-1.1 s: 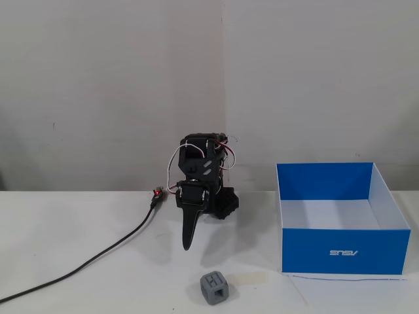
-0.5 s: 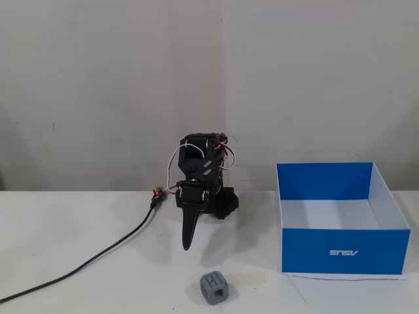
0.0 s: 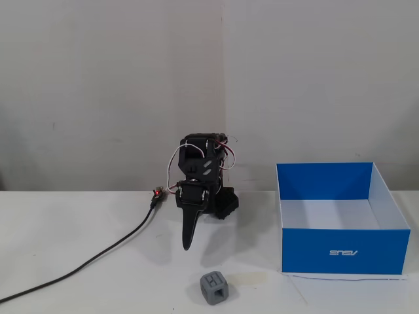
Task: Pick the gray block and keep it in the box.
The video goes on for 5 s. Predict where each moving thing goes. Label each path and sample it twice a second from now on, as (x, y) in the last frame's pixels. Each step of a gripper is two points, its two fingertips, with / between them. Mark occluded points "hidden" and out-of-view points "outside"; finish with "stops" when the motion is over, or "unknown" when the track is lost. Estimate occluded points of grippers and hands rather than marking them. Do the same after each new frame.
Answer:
gripper: (190, 252)/(190, 252) (190, 252)/(190, 252) (190, 252)/(190, 252) (190, 252)/(190, 252) (194, 240)/(194, 240) (201, 233)/(201, 233) (208, 241)/(208, 241) (211, 258)/(217, 265) (212, 274)/(220, 286) (215, 283)/(223, 296) (215, 287)/(221, 296)

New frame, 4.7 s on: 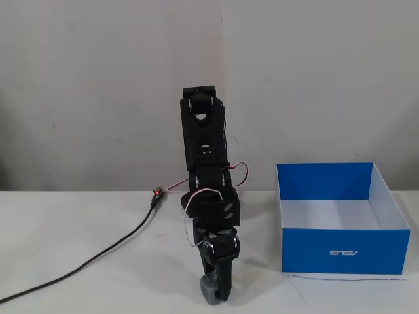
gray block: (214, 288) (215, 284) (245, 251) (297, 205) (318, 210) (308, 228) (302, 230) stops
gripper: (215, 285)/(223, 297) (215, 288)/(221, 297) (240, 254)/(247, 261) (297, 209)/(309, 211) (325, 180)/(340, 180) (317, 188)/(319, 188) (248, 214)/(248, 214) (200, 242)/(200, 242) (196, 252)/(196, 252) (197, 254)/(197, 254) (190, 251)/(190, 251)

